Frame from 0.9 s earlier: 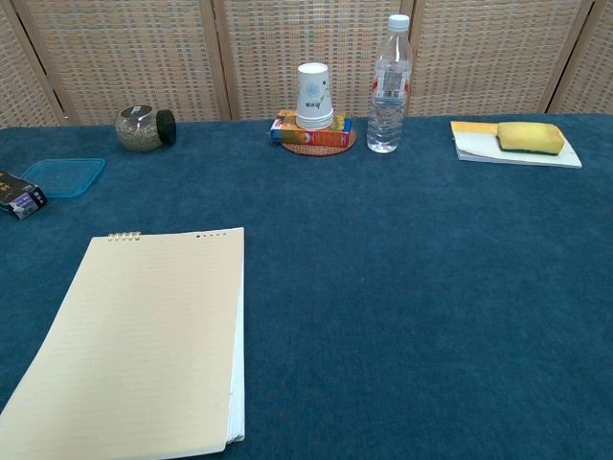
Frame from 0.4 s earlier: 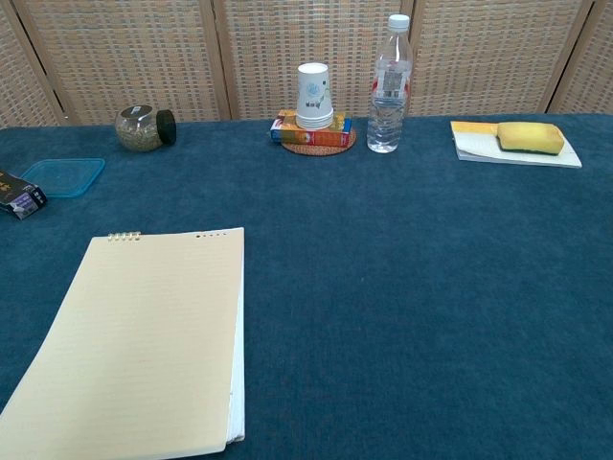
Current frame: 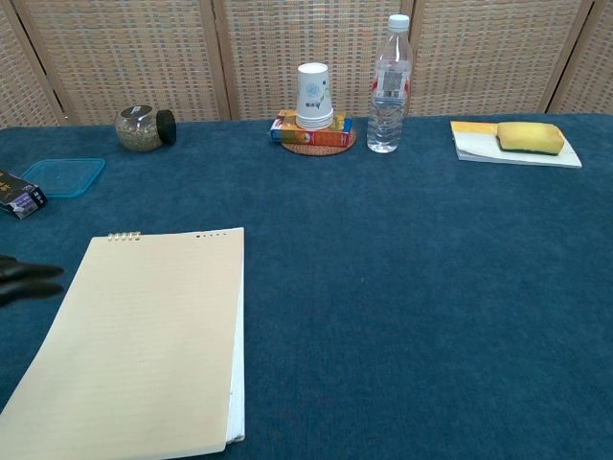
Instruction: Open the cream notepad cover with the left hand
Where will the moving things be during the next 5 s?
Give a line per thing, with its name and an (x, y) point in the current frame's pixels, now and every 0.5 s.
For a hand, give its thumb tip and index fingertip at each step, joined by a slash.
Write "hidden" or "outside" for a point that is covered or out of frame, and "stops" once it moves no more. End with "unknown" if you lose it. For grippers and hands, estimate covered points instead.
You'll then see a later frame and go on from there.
cream spiral notepad: (140, 345) (140, 345) (140, 345) (141, 341) (143, 335) (148, 328) (156, 319) (157, 317) (162, 312) (168, 305) (169, 303)
left robot hand: (0, 407)/(63, 288) (0, 458)/(114, 340) (19, 458)/(126, 347) (25, 458)/(125, 340) (32, 446)/(125, 328) (45, 407)/(130, 294) (55, 372)/(135, 264) (48, 390)/(129, 291) (59, 372)/(132, 294) (71, 350)/(119, 306) (79, 334)/(98, 319)

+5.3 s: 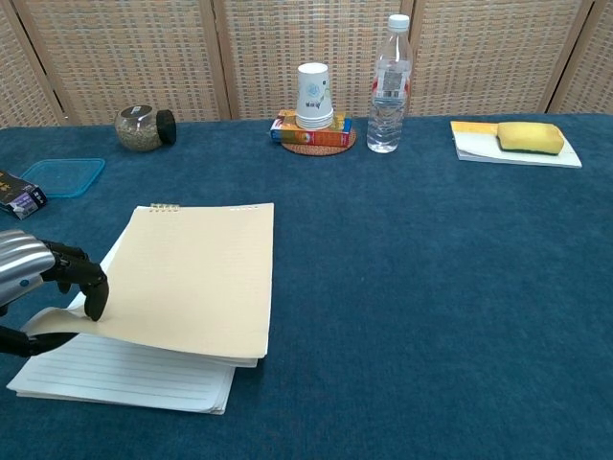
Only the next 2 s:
cream spiral notepad: (165, 307) (150, 347) (148, 299) (148, 264) (156, 286)
left robot hand: (80, 332)/(95, 320) (31, 368)/(38, 367) (66, 176)/(69, 136) (68, 95)/(59, 63) (45, 71)/(22, 33)

